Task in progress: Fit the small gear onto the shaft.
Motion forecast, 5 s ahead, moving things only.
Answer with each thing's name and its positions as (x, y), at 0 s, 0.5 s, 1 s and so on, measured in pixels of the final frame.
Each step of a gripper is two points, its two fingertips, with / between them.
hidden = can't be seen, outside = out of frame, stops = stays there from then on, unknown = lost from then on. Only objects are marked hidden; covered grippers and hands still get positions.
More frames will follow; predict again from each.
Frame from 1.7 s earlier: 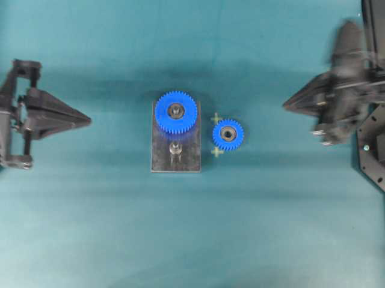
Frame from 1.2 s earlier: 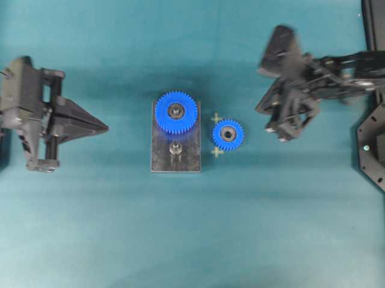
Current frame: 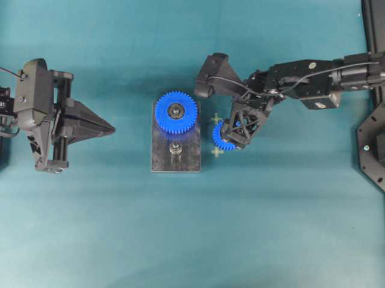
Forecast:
small blue gear: (227, 135) (232, 134) (185, 132) (178, 140) (174, 145) stops
robot's right gripper: (227, 138)/(239, 112) (232, 133)/(238, 121) (188, 126)/(193, 113) (173, 141)/(178, 127) (174, 143)/(179, 130) (173, 154)/(183, 129) (170, 139)/(171, 137) (167, 139)/(167, 139) (173, 137)/(173, 137) (169, 126)/(170, 125) (174, 131)/(174, 131)

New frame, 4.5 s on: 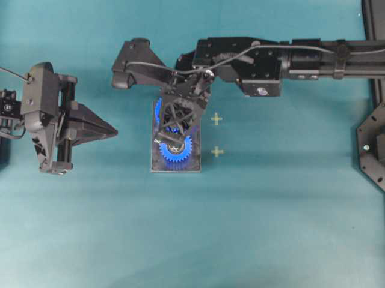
robot's right gripper: (169, 125)/(169, 125) (174, 132)/(174, 131) (195, 144)/(195, 144) (184, 128)/(184, 127) (184, 132)/(185, 132) (199, 140)/(199, 140) (174, 130)/(174, 130) (180, 136)/(180, 135) (201, 168)/(201, 168) (173, 136)/(173, 136) (170, 135)/(170, 134)

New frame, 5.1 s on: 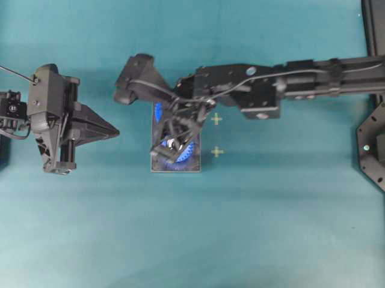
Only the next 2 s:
robot's right gripper: (173, 132)/(173, 132) (203, 143)/(203, 143) (185, 132)/(185, 132) (186, 136)/(186, 136) (197, 141)/(197, 141)

